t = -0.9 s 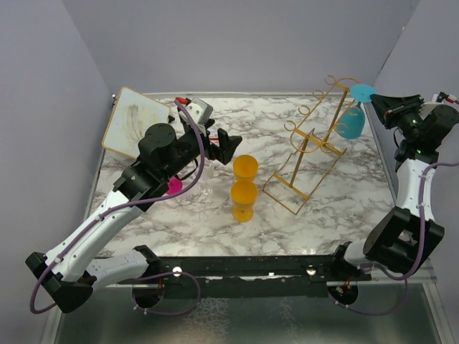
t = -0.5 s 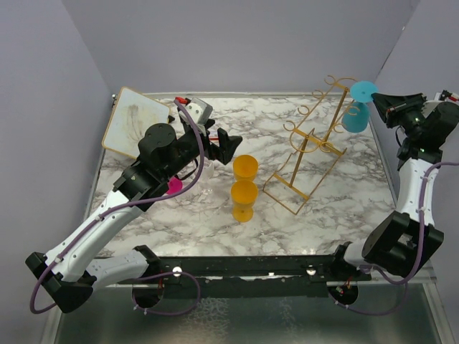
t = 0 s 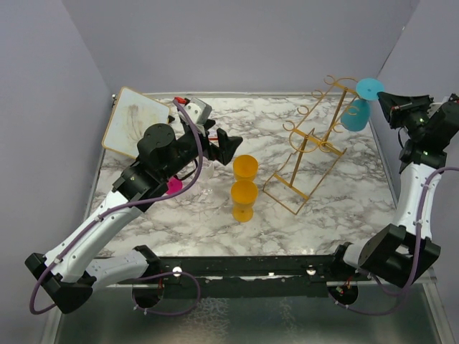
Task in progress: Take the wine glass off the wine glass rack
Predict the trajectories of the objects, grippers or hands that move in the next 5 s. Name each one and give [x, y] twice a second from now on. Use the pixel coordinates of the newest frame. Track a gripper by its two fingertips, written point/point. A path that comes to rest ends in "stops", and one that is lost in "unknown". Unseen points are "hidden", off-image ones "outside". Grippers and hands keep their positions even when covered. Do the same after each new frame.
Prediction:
blue wine glass: [358, 108] [366, 112] [384, 99] [403, 86] [341, 44] [287, 59] [274, 98] [272, 122] [269, 135] [267, 142] [264, 144]
robot's left gripper: [217, 122]/[242, 138] [215, 122]/[240, 138] [214, 122]/[239, 138] [213, 123]/[238, 139] [216, 126]/[240, 141] [217, 120]/[239, 129] [227, 118]/[242, 122] [243, 121]/[260, 127] [243, 121]/[261, 128] [251, 128]/[265, 133] [255, 131]/[267, 136]
robot's right gripper: [379, 94]/[379, 95] [388, 96]/[388, 97] [391, 99]/[390, 99] [417, 72]/[418, 73] [359, 34]/[360, 33] [280, 96]/[280, 94] [290, 146]/[290, 144] [289, 169]/[289, 167] [286, 180]/[286, 179] [285, 185]/[285, 184] [282, 186]/[282, 185]

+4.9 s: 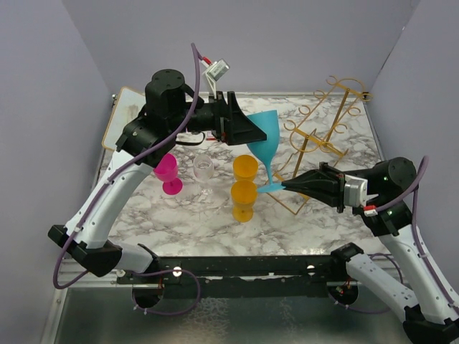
blue wine glass: [265, 144] [263, 145] [262, 147] [246, 158] [218, 179] [200, 187] [203, 190] [209, 194] [212, 198] [208, 201] [206, 201]
robot's left gripper: [255, 130]/[267, 136] [255, 132]/[268, 137] [256, 132]/[268, 137] [244, 137]/[256, 149] [201, 165]/[216, 191] [194, 174]/[211, 195] [195, 176]/[213, 196] [204, 182]/[219, 201] [206, 184]/[222, 205] [204, 183]/[220, 205] [180, 154]/[206, 174]
robot's right gripper: [282, 186]/[282, 185] [281, 187]/[281, 186] [281, 188]/[281, 183] [285, 199]/[289, 163] [300, 192]/[318, 155] [308, 176]/[335, 143] [312, 170]/[344, 139] [314, 168]/[347, 138] [315, 166]/[350, 137] [319, 165]/[355, 137] [321, 150]/[356, 121]

